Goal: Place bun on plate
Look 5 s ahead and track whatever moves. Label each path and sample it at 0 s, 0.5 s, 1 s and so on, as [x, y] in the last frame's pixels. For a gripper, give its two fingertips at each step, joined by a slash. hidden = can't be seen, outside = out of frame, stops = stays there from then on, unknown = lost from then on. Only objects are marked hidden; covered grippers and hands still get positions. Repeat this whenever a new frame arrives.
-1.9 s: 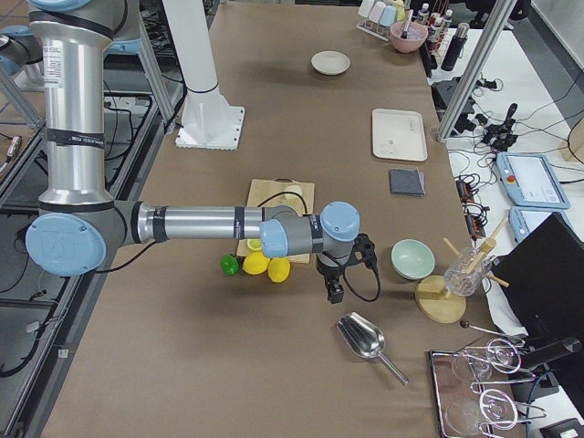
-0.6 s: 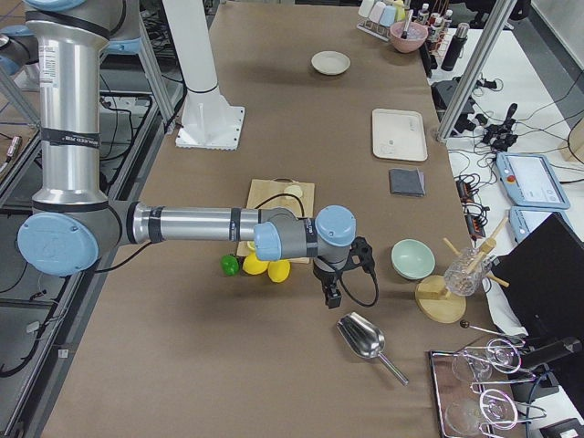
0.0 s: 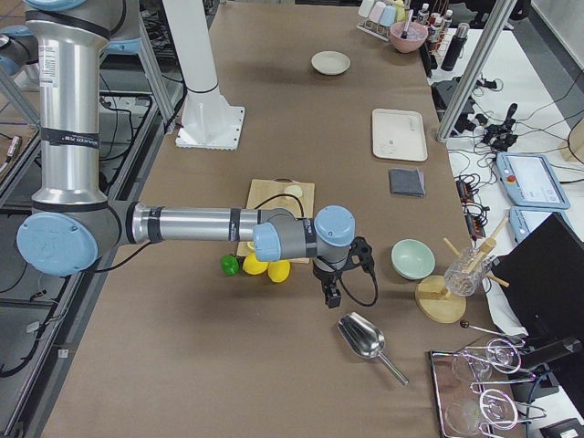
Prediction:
round cream plate: [330, 63] [330, 63] [330, 63] [330, 63] [330, 63] [330, 64] [330, 64] [329, 73] [328, 93] [326, 112] [321, 123]
left gripper: [334, 308]/[331, 303] [333, 308]/[330, 303] [332, 308]/[329, 304] [330, 308]/[327, 304] [328, 308]/[325, 304] [327, 308]/[324, 303] [326, 307]/[323, 302] [327, 293]/[325, 288] [331, 259]/[329, 253] [332, 227]/[330, 221] [321, 204]/[320, 199]
right gripper: outside outside [331, 31]/[331, 27] [332, 37]/[332, 33] [333, 47]/[333, 43] [332, 51]/[332, 48] [331, 54]/[331, 51] [329, 63]/[329, 61] [326, 83]/[326, 80] [322, 100]/[322, 98] [317, 110]/[317, 107]

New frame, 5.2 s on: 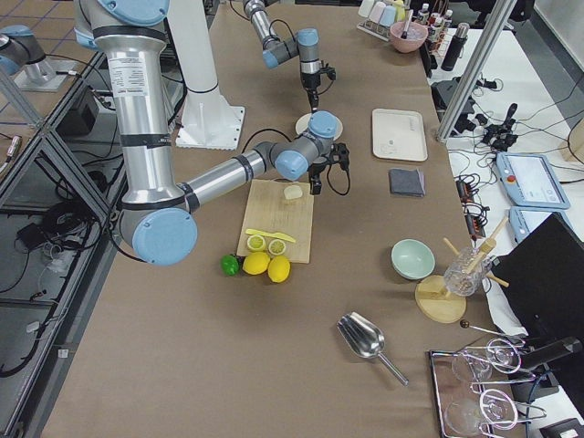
pale bun: [293, 193] [293, 193] [293, 191] [301, 173] [308, 154] [317, 127] [319, 124] [317, 127] stops
left gripper: [316, 194]/[315, 189] [306, 196]/[305, 190] [297, 197]/[296, 189] [303, 178]/[303, 171] [310, 158]/[310, 151] [318, 132]/[318, 125] [319, 129]/[319, 122] [318, 134]/[318, 125] [321, 148]/[321, 138] [334, 185]/[333, 178] [343, 226]/[341, 221]
right gripper: [315, 115]/[315, 111] [315, 116]/[315, 112] [316, 116]/[316, 113] [318, 109]/[318, 104] [321, 99]/[321, 94] [328, 77]/[328, 73] [331, 72]/[331, 68] [331, 73]/[331, 68] [333, 67]/[333, 63] [339, 47]/[339, 43] [342, 35]/[342, 31]

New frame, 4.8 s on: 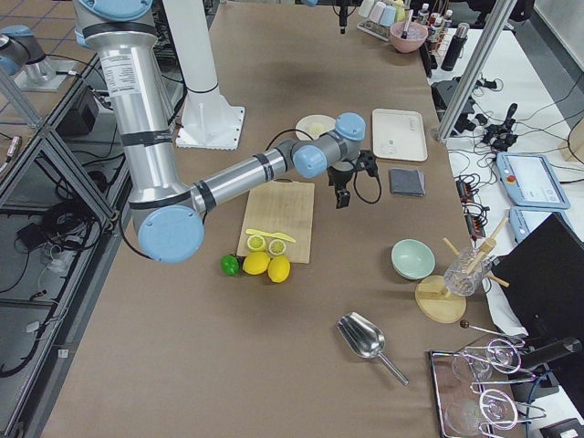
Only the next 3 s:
left gripper: [342, 208]/[340, 203] [343, 257]/[341, 251] [345, 306]/[341, 300] [343, 315]/[340, 310] [343, 314]/[339, 309] [345, 312]/[342, 307] [348, 310]/[344, 306]

